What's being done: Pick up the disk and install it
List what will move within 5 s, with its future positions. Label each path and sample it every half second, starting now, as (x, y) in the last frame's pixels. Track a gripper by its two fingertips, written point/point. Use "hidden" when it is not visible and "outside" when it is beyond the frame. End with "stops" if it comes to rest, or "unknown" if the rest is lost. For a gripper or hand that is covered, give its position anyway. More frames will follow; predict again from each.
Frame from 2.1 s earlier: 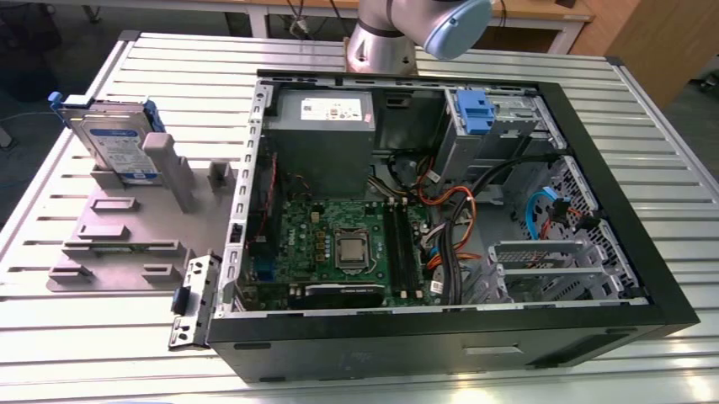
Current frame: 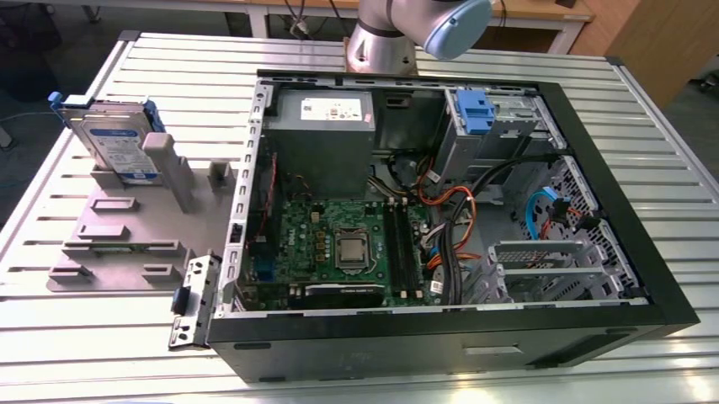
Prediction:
black robot gripper: outside outside outside outside outside outside outside (59, 25)/(64, 22) (66, 35)/(72, 33) (74, 46)/(79, 43) (81, 56)/(86, 54)

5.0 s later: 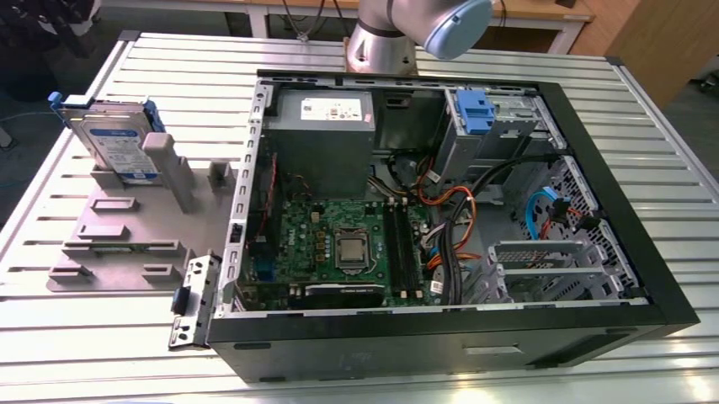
black robot gripper: (81, 56)/(86, 54) (86, 63)/(92, 61) (91, 71)/(97, 68) (94, 77)/(101, 74) (94, 81)/(100, 77) (94, 84)/(100, 81) (94, 89)/(101, 85) (95, 93)/(101, 89) (95, 97)/(102, 93) stops

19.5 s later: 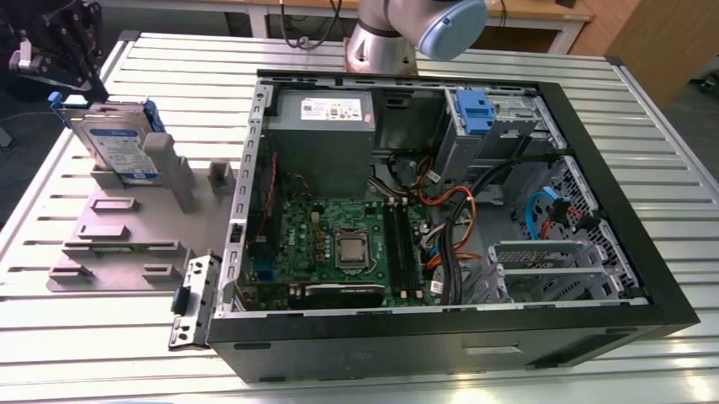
black robot gripper: (100, 103)/(103, 99) (99, 105)/(105, 97) (96, 107)/(107, 93) (91, 112)/(109, 86) (92, 114)/(110, 88) (95, 116)/(111, 90) (98, 119)/(113, 95) (102, 123)/(114, 100) (105, 127)/(116, 104) (108, 132)/(118, 110) (109, 134)/(119, 113)

